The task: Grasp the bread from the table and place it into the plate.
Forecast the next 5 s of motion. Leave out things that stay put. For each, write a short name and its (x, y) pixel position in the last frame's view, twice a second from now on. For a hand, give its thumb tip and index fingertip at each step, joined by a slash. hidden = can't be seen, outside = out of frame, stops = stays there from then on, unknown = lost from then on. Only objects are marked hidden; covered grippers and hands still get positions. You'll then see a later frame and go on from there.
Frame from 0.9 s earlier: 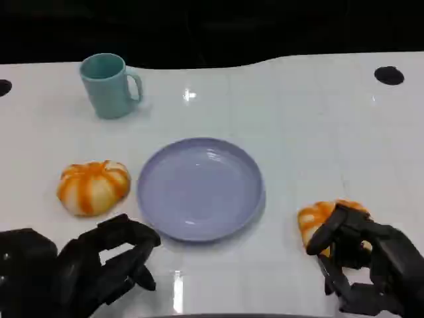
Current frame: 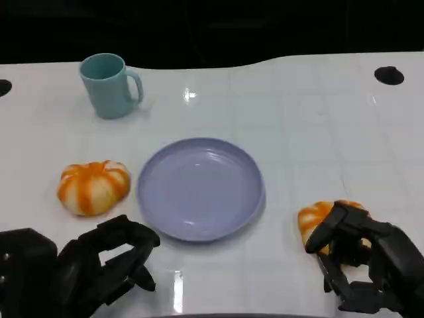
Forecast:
orange striped bread bun: (337, 233) (337, 233) (337, 233) (337, 233) (334, 228) (331, 218) (329, 203) (304, 184) (257, 173) (222, 177) (197, 193)
left robot hand: (152, 243)/(159, 242) (153, 242)/(160, 242) (156, 239)/(163, 238) (158, 237)/(166, 236) (158, 238)/(166, 238) (158, 238)/(166, 238) (159, 238)/(166, 238) (160, 238)/(167, 238) stops
right robot hand: (318, 254)/(307, 249) (334, 262)/(312, 221) (353, 267)/(317, 202) (357, 274)/(312, 210) (347, 266)/(307, 212) (334, 247)/(304, 203) (329, 233)/(306, 196) (303, 214)/(284, 181) (256, 203)/(238, 170) (223, 205)/(199, 169) (205, 205)/(178, 159)

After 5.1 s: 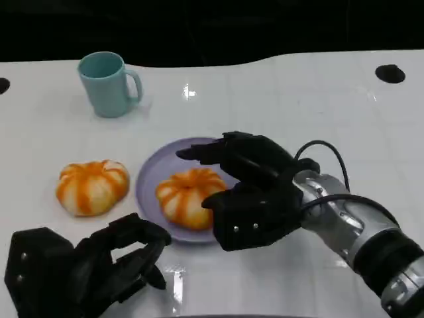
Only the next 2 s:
right robot hand: (202, 204)/(176, 154) (215, 214)/(189, 151) (262, 223)/(238, 192) (296, 236)/(279, 226) (316, 250)/(302, 248)

